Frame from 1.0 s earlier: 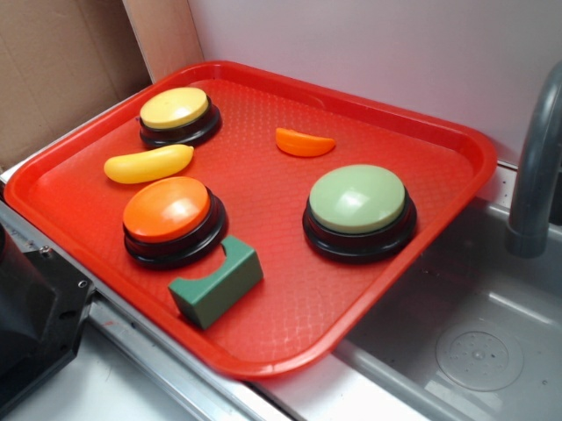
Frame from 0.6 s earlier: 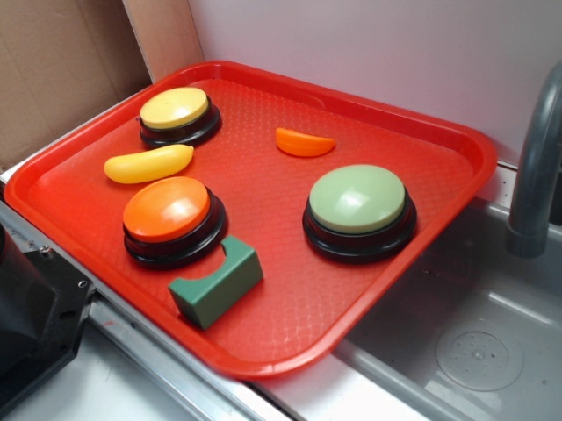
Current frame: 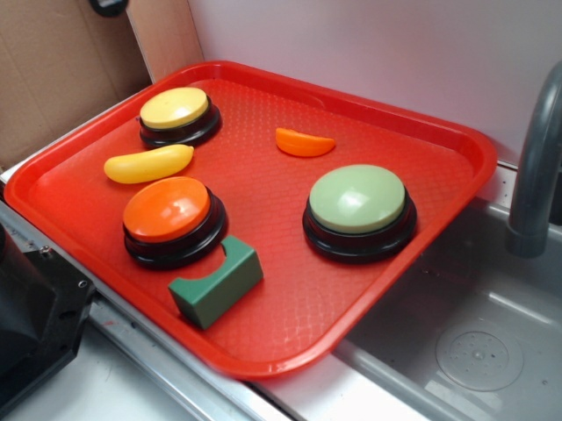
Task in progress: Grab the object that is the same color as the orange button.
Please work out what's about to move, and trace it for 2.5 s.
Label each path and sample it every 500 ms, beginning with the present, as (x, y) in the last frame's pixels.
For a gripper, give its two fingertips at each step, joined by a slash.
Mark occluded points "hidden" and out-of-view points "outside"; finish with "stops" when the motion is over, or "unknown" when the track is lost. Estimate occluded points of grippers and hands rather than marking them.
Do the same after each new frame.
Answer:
orange toy fruit wedge: (304, 143) (304, 143) (304, 143) (304, 143) (294, 138) (282, 132)
robot's right gripper: outside/(126, 14) (218, 19)/(207, 67) (285, 76)/(264, 120) (307, 137)/(280, 174) (321, 145)/(307, 173) (302, 143)/(295, 166)

